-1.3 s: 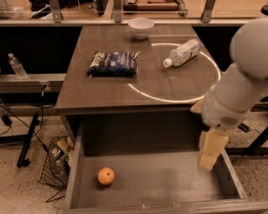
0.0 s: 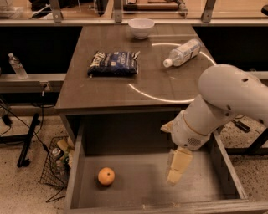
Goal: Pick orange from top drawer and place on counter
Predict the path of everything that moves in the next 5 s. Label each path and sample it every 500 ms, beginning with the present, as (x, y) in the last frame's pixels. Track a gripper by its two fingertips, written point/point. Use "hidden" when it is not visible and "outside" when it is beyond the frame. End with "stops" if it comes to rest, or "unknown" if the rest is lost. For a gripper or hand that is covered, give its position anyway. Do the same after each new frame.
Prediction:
orange: (106, 176) (106, 176) (106, 176) (106, 176) (106, 176) (106, 176) (106, 176) (106, 176) (110, 168) (116, 156) (122, 144)
robot gripper: (161, 129)/(171, 184) (149, 131)/(154, 185) (137, 134)/(138, 185) (127, 137)/(124, 187) (121, 140)/(116, 191) (114, 143)/(108, 196) (108, 145)/(100, 196) (104, 150)/(98, 194) (106, 148)/(101, 183) (111, 141)/(107, 168) (115, 135)/(113, 153)

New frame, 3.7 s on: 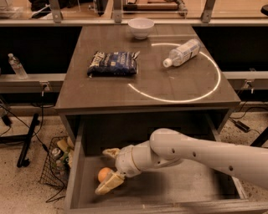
orange: (106, 176) (112, 164) (118, 152) (125, 139) (134, 124) (141, 102) (141, 64) (140, 44) (144, 40) (150, 47) (156, 59)
robot gripper: (103, 152)/(97, 193) (108, 146)/(103, 178) (112, 139)/(109, 163) (118, 130)/(116, 148) (127, 115)/(125, 133) (133, 92)/(130, 111) (132, 53)/(129, 74) (132, 32)/(128, 53) (137, 29)/(132, 47) (146, 38)/(140, 54) (152, 51)/(145, 65)

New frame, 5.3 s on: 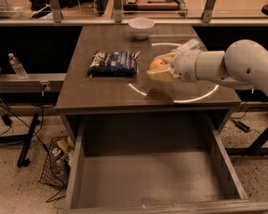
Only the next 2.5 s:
orange: (158, 67) (160, 71) (162, 74) (160, 76) (161, 76) (163, 77)
robot gripper: (154, 59)/(147, 72) (157, 62)/(149, 75) (160, 64)/(151, 78) (170, 56)/(148, 90) (178, 48)/(153, 89) (215, 18)/(178, 73)

